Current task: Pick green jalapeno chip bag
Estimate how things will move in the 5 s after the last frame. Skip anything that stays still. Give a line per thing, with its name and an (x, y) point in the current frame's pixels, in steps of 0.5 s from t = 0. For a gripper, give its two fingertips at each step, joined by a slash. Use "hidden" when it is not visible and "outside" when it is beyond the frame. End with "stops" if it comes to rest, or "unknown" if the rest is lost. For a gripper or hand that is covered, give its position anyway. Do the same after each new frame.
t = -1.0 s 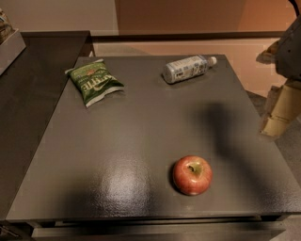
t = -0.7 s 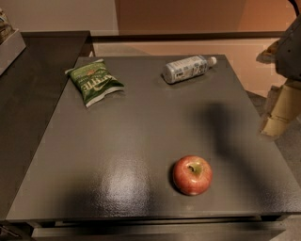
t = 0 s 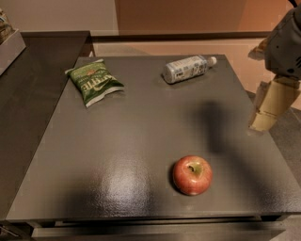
robot gripper with tan fingers: (255, 132)/(250, 55) (229, 124)/(231, 51) (203, 115)/(211, 47) (163, 100)/(178, 45) (140, 94)/(154, 45) (122, 92)/(136, 47) (111, 96)/(125, 52) (102, 98)/(113, 56) (93, 100)/(103, 57) (90, 100)/(99, 59) (92, 98)/(101, 60)

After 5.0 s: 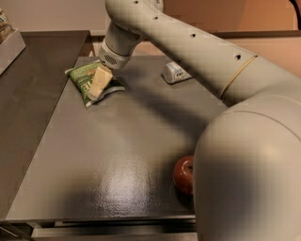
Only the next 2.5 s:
green jalapeno chip bag: (94, 82) (94, 80) (94, 76) (98, 70) (103, 64) (106, 50)
robot gripper with tan fingers: (92, 98)/(101, 60) (96, 95)/(101, 68) (98, 90)/(100, 77) (103, 82)/(104, 76) (108, 72)/(108, 67) (114, 59)/(115, 54)

